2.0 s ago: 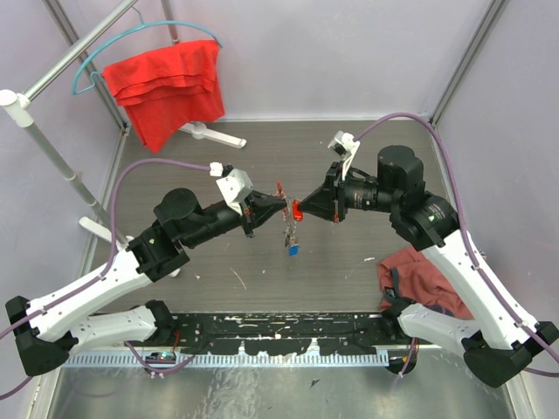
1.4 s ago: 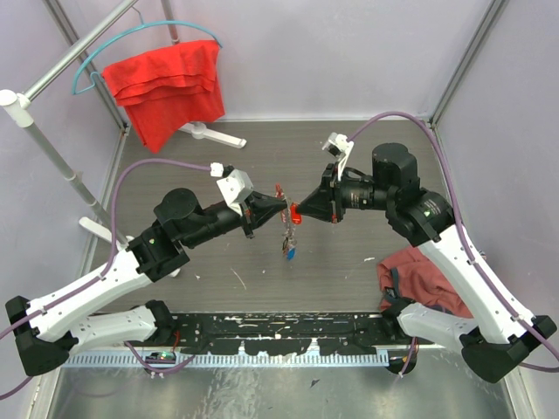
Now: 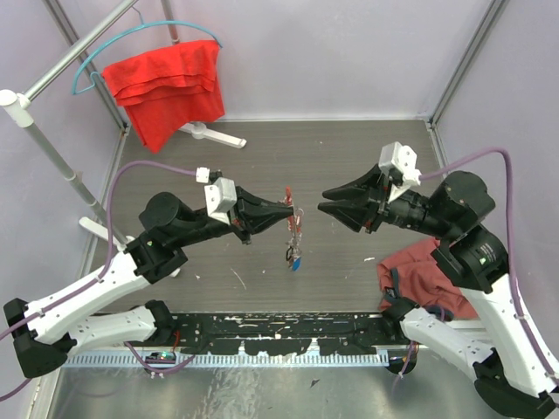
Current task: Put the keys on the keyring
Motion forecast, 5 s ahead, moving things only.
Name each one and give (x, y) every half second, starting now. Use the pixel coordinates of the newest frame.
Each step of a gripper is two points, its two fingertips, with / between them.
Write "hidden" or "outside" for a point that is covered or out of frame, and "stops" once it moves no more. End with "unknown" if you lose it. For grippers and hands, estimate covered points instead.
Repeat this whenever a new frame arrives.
red-handled keyring with keys: (293, 230) (295, 234) (297, 238) (299, 243) (300, 242) (301, 241) (298, 246) (275, 265) (283, 256) (281, 262) (275, 267)
key with red tag: (292, 223) (294, 229) (296, 234) (298, 239) (301, 237) (304, 236) (302, 238) (274, 246) hidden (281, 252) hidden
robot's left gripper: (293, 209)/(293, 209) (299, 224)/(299, 224) (299, 224)/(299, 224) (300, 224)/(300, 224) (300, 223)/(300, 223) (299, 211)/(300, 224) (290, 211)/(292, 225) (260, 227)/(263, 240) (273, 235)/(275, 246) (279, 240)/(280, 245) (280, 242)/(280, 242)
robot's right gripper: (317, 202)/(320, 191) (309, 218)/(309, 207) (306, 226)/(305, 216) (304, 227)/(303, 216) (302, 227)/(300, 218) (301, 223)/(301, 223) (301, 226)/(301, 226) (284, 239)/(285, 239) (284, 241)/(284, 241) (281, 244)/(281, 244) (281, 246)/(282, 239)

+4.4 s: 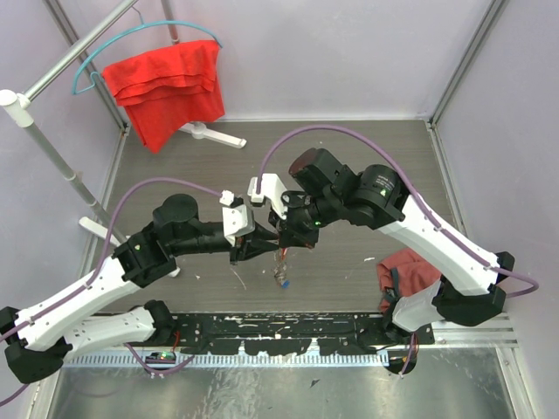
red-handled keyring with keys: (281, 260) (276, 270) (270, 247) (266, 229) (266, 234) (264, 228) (269, 236) (268, 233) (273, 237) (276, 246) (275, 254)
key with red tag: (281, 252) hidden (272, 234) (269, 227) (270, 226) (268, 224) (269, 225) (271, 224) (275, 230) (278, 243) (279, 250)
robot's left gripper: (279, 239)/(280, 246) (280, 243)/(280, 243) (272, 227)/(272, 227) (266, 215)/(266, 215) (266, 215)/(266, 215) (265, 214)/(265, 214) (265, 213)/(265, 213) (265, 213)/(265, 213) (269, 216)/(269, 216) (274, 232)/(274, 232) (276, 236)/(276, 236)
robot's right gripper: (281, 244)/(281, 244) (281, 245)/(282, 243) (287, 220)/(295, 207) (273, 210)/(282, 204) (270, 211)/(274, 209) (272, 210)/(272, 210) (274, 209)/(274, 209) (273, 210)/(276, 209) (297, 206)/(304, 196) (278, 235)/(281, 221) (276, 241)/(277, 232)

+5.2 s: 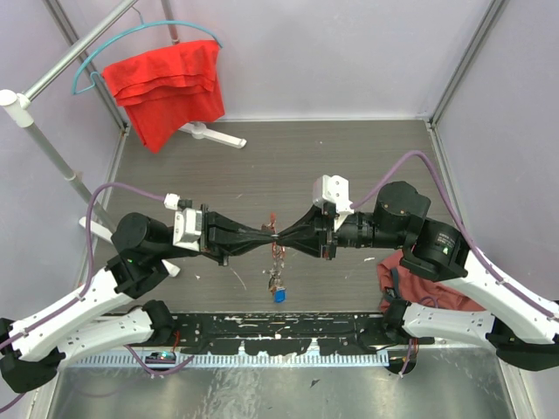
red-handled keyring with keys: (276, 258) (280, 252) (288, 256) (290, 259) (288, 259) (286, 260) (285, 261) (283, 257) (272, 237) (272, 241) (270, 246)
key with red tag: (279, 251) (284, 247) (290, 247) (291, 250) (289, 251) (288, 253) (286, 253) (283, 248) (272, 232) (269, 234) (272, 239)
robot's left gripper: (275, 236)/(275, 236) (273, 223)/(275, 238) (275, 222)/(278, 236) (283, 232)/(285, 244) (287, 236)/(287, 243) (288, 237)/(289, 244) (288, 240)/(289, 243) (283, 235)/(283, 235) (270, 219)/(270, 219) (264, 218)/(264, 218) (269, 225)/(269, 225)
robot's right gripper: (276, 239)/(277, 235) (284, 232)/(284, 232) (295, 240)/(295, 240) (293, 245)/(293, 245) (289, 245)/(289, 244) (290, 244)/(290, 244) (290, 244)/(290, 244) (288, 233)/(292, 221) (278, 216)/(286, 207) (281, 226)/(284, 215) (274, 233)/(275, 225)

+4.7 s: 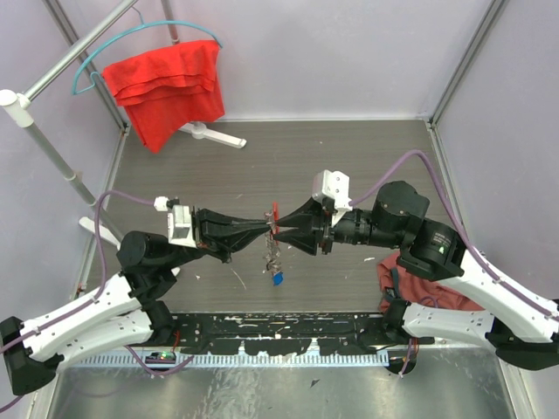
red-handled keyring with keys: (274, 244) (266, 249) (277, 248) (277, 252) (271, 254) (279, 248) (285, 255) (288, 260) (287, 260) (285, 257) (278, 246)
key with red tag: (273, 237) (272, 241) (276, 243) (276, 245) (273, 247) (284, 245) (290, 251) (291, 253) (289, 252) (286, 250) (279, 241)
robot's left gripper: (269, 223)/(269, 223) (271, 226)/(271, 226) (273, 227)/(273, 227) (274, 229)/(274, 229) (275, 230)/(275, 230) (268, 220)/(269, 233) (284, 226)/(285, 238) (286, 231)/(287, 243) (289, 237)/(289, 245) (290, 238)/(290, 238) (278, 229)/(278, 229)
robot's right gripper: (273, 234)/(275, 222) (274, 235)/(275, 225) (275, 238)/(277, 225) (277, 236)/(279, 222) (272, 237)/(272, 236) (282, 232)/(282, 232) (291, 241)/(291, 241) (294, 244)/(294, 244) (291, 242)/(291, 242) (290, 244)/(291, 240) (300, 219)/(307, 205)

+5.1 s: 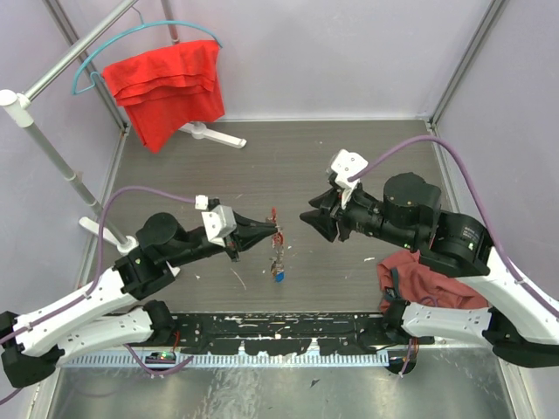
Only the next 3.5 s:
red-handled keyring with keys: (277, 244) (262, 227) (275, 236) (275, 239) (303, 249) (310, 251) stops
key with red tag: (278, 239) (265, 221) (273, 228) (276, 235) (302, 239) (307, 239) stops
robot's left gripper: (277, 227)/(277, 227) (259, 208)/(259, 208) (267, 214)/(267, 214) (275, 222)/(275, 222) (299, 217)/(301, 219) (278, 192)/(298, 200) (210, 183)/(238, 180) (162, 196)/(193, 190)
robot's right gripper: (299, 214)/(308, 202) (324, 182)/(336, 179) (317, 183)/(341, 181) (330, 179)/(357, 179) (342, 180)/(370, 182) (344, 181)/(377, 184) (335, 190)/(368, 189) (367, 180)/(403, 182)

